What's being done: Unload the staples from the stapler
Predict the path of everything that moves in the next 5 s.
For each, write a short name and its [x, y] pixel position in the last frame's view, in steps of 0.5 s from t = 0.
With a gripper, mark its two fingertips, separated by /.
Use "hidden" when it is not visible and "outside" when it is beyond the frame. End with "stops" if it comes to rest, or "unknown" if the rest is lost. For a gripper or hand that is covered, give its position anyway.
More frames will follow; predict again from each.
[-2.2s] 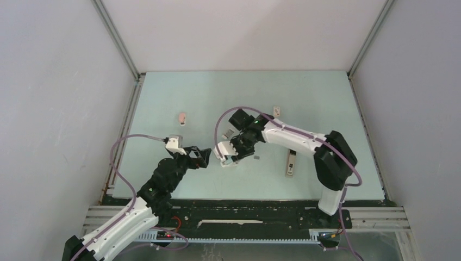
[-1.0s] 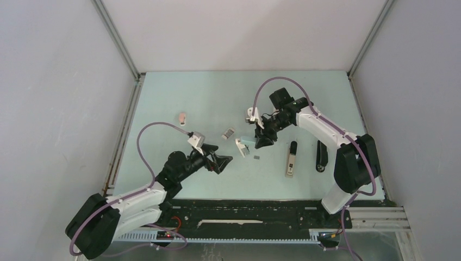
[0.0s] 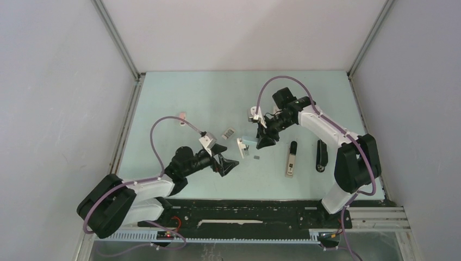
light blue and white stapler: [246, 146] [248, 145] [250, 144] [251, 144] [250, 145] [246, 145] [245, 147] [250, 141] [259, 131] [281, 113] [288, 105]
robot's left gripper: [228, 148]/[238, 161] [239, 144]/[247, 160] [246, 149]/[248, 153] [238, 146]/[240, 150] [235, 148]/[238, 153] [241, 152]/[244, 155] [239, 144]/[247, 154] [222, 137]/[235, 149] [211, 136]/[226, 145] stops
robot's right gripper: [257, 146]/[256, 141] [257, 147]/[256, 142] [260, 146]/[258, 140] [263, 145]/[262, 139] [261, 149]/[261, 144] [255, 150]/[254, 146] [251, 152]/[250, 147] [254, 148]/[253, 143] [265, 136]/[265, 131] [286, 120]/[289, 117] [292, 111]/[296, 109]

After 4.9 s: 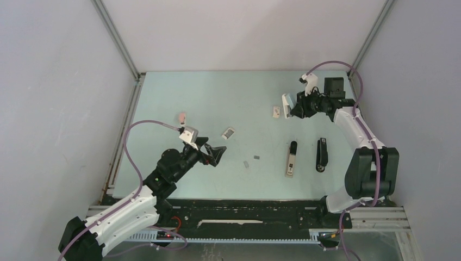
robot's right gripper: [292, 112]/[296, 110] [296, 108]/[301, 106] [295, 105]/[300, 104] [295, 108]/[300, 107] [291, 108]/[297, 107] [289, 106]/[301, 103] [294, 106]/[305, 96] [283, 143]/[282, 125] [283, 160]/[278, 142] [295, 164]/[283, 148] [297, 156]/[286, 146]

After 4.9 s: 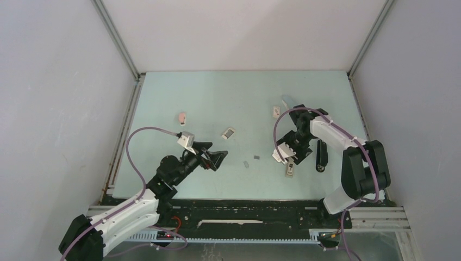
beige and black stapler: [291, 159] [291, 159] [288, 160] [286, 159] [283, 153] [277, 145] stops
robot's left gripper: [212, 143]/[226, 150] [212, 143]/[226, 150] [212, 143]/[226, 150] [213, 144]/[227, 151] [221, 146]/[233, 154] [227, 149]/[238, 155] [234, 145]/[244, 149] [234, 143]/[244, 148] [233, 141]/[242, 147] [229, 142]/[239, 148] [227, 145]/[238, 151]
robot's right gripper: [298, 157]/[287, 147] [295, 156]/[288, 151] [293, 155]/[289, 150] [290, 160]/[288, 154] [288, 156]/[289, 151] [280, 144]/[282, 140] [272, 143]/[275, 140] [277, 148]/[279, 143] [277, 154]/[282, 145] [284, 154]/[290, 145] [284, 152]/[285, 150]

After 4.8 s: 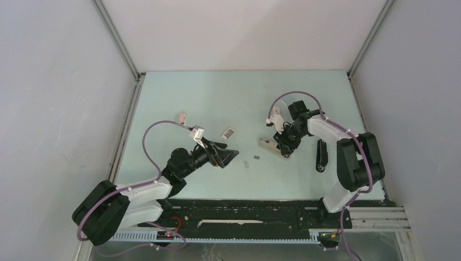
beige and black stapler: [274, 147] [279, 144] [265, 132] [254, 124] [249, 122] [244, 122] [242, 129] [243, 135] [246, 140] [244, 141] [242, 141]
robot's left gripper: [227, 145]/[238, 151] [230, 147]/[240, 152] [242, 145]/[250, 148] [251, 131]/[256, 134] [254, 130]/[255, 130] [241, 131]/[243, 133] [232, 136]/[232, 136] [227, 142]/[227, 142] [229, 147]/[229, 147] [226, 142]/[228, 144] [215, 136]/[228, 149]
robot's right gripper: [283, 153]/[285, 149] [286, 149]/[288, 146] [277, 138]/[279, 136] [263, 131]/[263, 130] [259, 130]/[259, 129] [260, 130]/[260, 127] [262, 133]/[262, 128] [262, 138]/[261, 133] [271, 146]/[270, 141] [266, 146]/[265, 141] [264, 146]/[263, 141]

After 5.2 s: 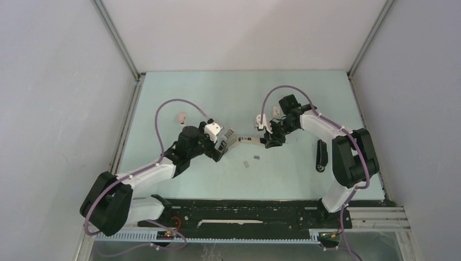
beige and black stapler: [242, 142] [244, 141] [245, 139] [247, 139] [248, 141] [251, 142] [256, 140] [255, 139] [252, 143] [250, 144] [249, 139]
robot's left gripper: [214, 136]/[227, 149] [222, 141]/[230, 154] [228, 144]/[231, 149] [223, 145]/[228, 153] [221, 137]/[230, 150] [226, 142]/[231, 156] [232, 145]/[235, 155] [228, 144]/[231, 150] [224, 148]/[226, 154] [222, 136]/[231, 150] [228, 133]/[236, 149]
robot's right gripper: [266, 146]/[265, 141] [270, 145]/[269, 140] [269, 143]/[268, 138] [267, 145]/[266, 140] [269, 145]/[267, 140] [273, 144]/[271, 139] [276, 143]/[275, 138] [275, 142]/[274, 138] [274, 148]/[273, 143] [274, 148]/[273, 143] [272, 141]/[271, 137]

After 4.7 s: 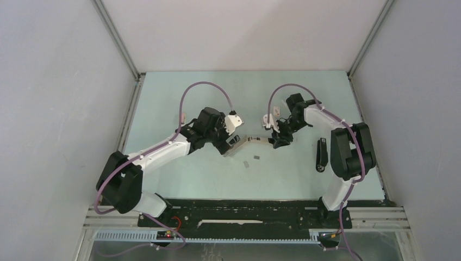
beige and black stapler: [249, 143] [249, 136] [249, 128] [254, 123] [258, 123] [248, 135] [241, 145] [241, 147] [243, 143] [250, 137] [255, 139]
robot's left gripper: [223, 132]/[233, 147] [227, 133]/[236, 148] [218, 132]/[231, 147] [211, 128]/[226, 141] [212, 130]/[227, 142] [212, 129]/[226, 142] [220, 144]/[230, 160] [231, 148]/[238, 165] [231, 151]/[234, 158] [226, 140]/[230, 146] [229, 144]/[232, 150]
robot's right gripper: [274, 146]/[273, 142] [269, 141]/[269, 137] [262, 131]/[264, 127] [268, 132]/[273, 130] [267, 133]/[271, 130] [260, 141]/[261, 136] [259, 147]/[257, 141] [259, 147]/[257, 142] [263, 144]/[261, 138] [273, 142]/[272, 137] [275, 140]/[275, 134]

